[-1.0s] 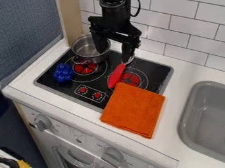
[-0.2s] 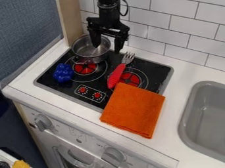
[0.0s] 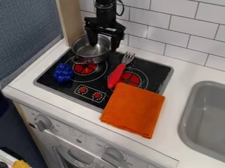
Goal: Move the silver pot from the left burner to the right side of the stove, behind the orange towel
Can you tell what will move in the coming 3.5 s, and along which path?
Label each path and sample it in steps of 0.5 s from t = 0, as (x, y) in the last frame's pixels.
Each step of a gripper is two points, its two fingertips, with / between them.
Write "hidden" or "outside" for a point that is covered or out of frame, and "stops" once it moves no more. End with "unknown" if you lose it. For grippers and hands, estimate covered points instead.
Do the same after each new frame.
silver pot: (91, 49) (90, 49) (85, 50) (111, 32) (140, 45) (145, 57) (150, 69) (150, 69)
black robot gripper: (93, 46)/(113, 52) (97, 54)/(109, 60) (99, 55)/(103, 59) (125, 42)/(129, 45) (154, 56)/(158, 60) (157, 68)/(164, 73) (161, 79)/(170, 86) (155, 67)/(177, 79)

